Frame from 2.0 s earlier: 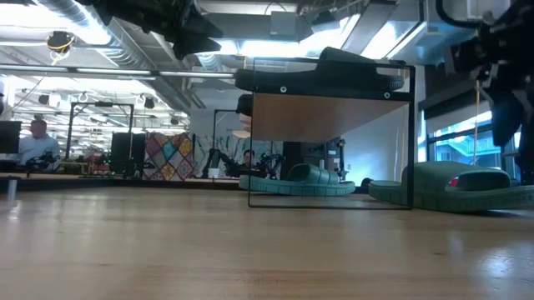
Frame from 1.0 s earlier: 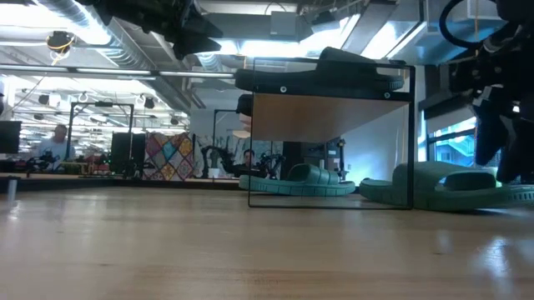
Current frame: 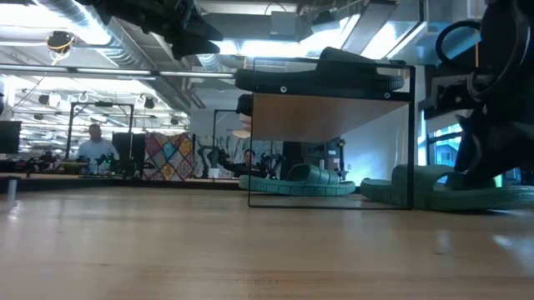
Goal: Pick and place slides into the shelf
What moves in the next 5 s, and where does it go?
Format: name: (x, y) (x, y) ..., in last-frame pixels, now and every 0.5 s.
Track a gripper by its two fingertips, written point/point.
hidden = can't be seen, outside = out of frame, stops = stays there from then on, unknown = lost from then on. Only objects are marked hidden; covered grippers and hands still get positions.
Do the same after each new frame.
green slide sandal: (449, 190) (467, 173) (471, 127) (467, 116) (471, 98) (499, 100) (420, 37) hidden hidden (259, 2) (235, 2)
robot's left gripper: (221, 50)/(223, 40) (221, 50)/(223, 40) (221, 48)/(223, 38) (222, 48)/(224, 37) (222, 48)/(224, 37) (222, 48)/(224, 37) (224, 42)/(226, 31) (224, 41)/(226, 31) (226, 27)/(227, 3) (228, 13)/outside (228, 14)/outside
robot's right gripper: (465, 189)/(457, 174) (478, 158)/(478, 157) (476, 92)/(476, 92) (476, 89)/(476, 89) (474, 66)/(474, 66) (527, 48)/(527, 48) outside outside outside outside outside

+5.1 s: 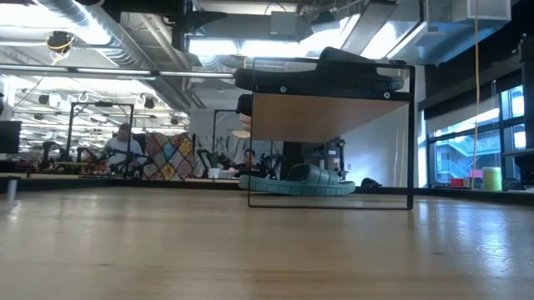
green slide sandal: (229, 2) (220, 4) (225, 3) (226, 6) (227, 13) (229, 21) (217, 37) (186, 66) (154, 94) (174, 116) (197, 126)
robot's left gripper: (228, 14)/outside (230, 10)/outside (231, 5)/outside outside (230, 5)/outside (216, 15)/(216, 9) (173, 25)/(175, 21) (126, 49)/(129, 46) (109, 71)/(113, 67) (133, 82)/(137, 79) (158, 89)/(162, 85)

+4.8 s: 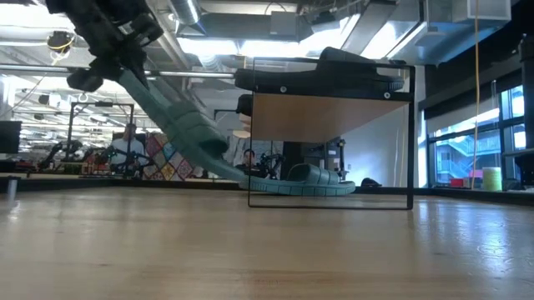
green slide sandal: (185, 128) (214, 122) (239, 150) (259, 164) (270, 172) (277, 175) (285, 180) (281, 181) stops
robot's left gripper: (141, 95)/(146, 91) (165, 92)/(169, 87) (189, 115)/(194, 112) (207, 138)/(212, 134) (215, 159)/(220, 155) (218, 163)/(223, 160) (227, 176)/(232, 173) (215, 183)/(227, 177) (212, 185)/(230, 175) (198, 188)/(220, 177) (186, 157)/(203, 145)
robot's right gripper: outside outside outside (388, 0)/(385, 13) (402, 2)/(399, 15) outside/(406, 7) outside/(409, 10) stops

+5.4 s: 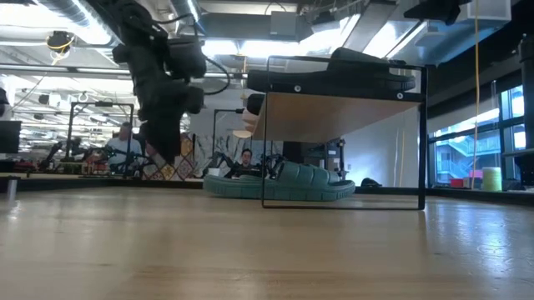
green slide sandal: (281, 183) (281, 183) (288, 183) (302, 184) (308, 184) (312, 184) (317, 183) stops
robot's left gripper: (172, 160)/(178, 151) (174, 187)/(177, 185) (196, 191)/(204, 190) (221, 187)/(231, 183) (229, 189)/(240, 184) (234, 186)/(246, 180) (242, 181)/(253, 174) (239, 183)/(250, 177) (232, 188)/(243, 183) (196, 187)/(203, 176) (230, 66)/(233, 49)
robot's right gripper: (407, 0)/(405, 17) (398, 9)/(399, 27) (397, 10)/(398, 28) (398, 11)/(399, 30) (398, 12)/(399, 30) (398, 12)/(400, 31) (399, 13)/(400, 31) (399, 14)/(400, 32) (399, 14)/(400, 32) (401, 17)/(402, 36) (382, 28)/(389, 36)

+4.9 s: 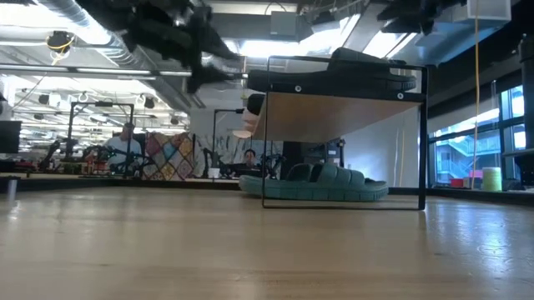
robot's left gripper: (238, 87)/(242, 69) (200, 50)/(204, 36) (174, 65)/(176, 49) (168, 55)/(168, 39) (152, 53)/(149, 36) (147, 83)/(151, 70) (147, 95)/(151, 83) stops
robot's right gripper: (380, 19)/(383, 32) (397, 28)/(403, 36) (410, 41)/(418, 51) (422, 48)/(429, 60) (427, 48)/(431, 63) (426, 53)/(435, 65) (417, 74)/(425, 86) (421, 84)/(433, 94) (417, 86)/(428, 96) stops

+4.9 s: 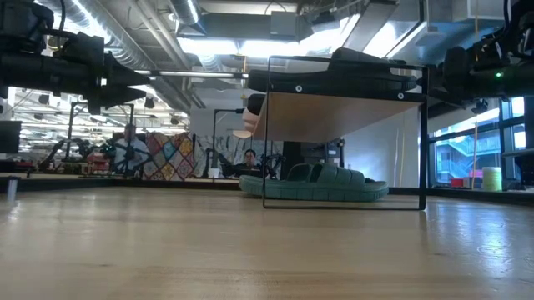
robot's right gripper: (417, 86)/(428, 96) (417, 86)/(428, 96) (417, 86)/(428, 96) (417, 86)/(428, 96) (417, 86)/(428, 96) (417, 86)/(428, 96) (418, 86)/(429, 96) (418, 102)/(430, 111) (418, 110)/(431, 119) stops

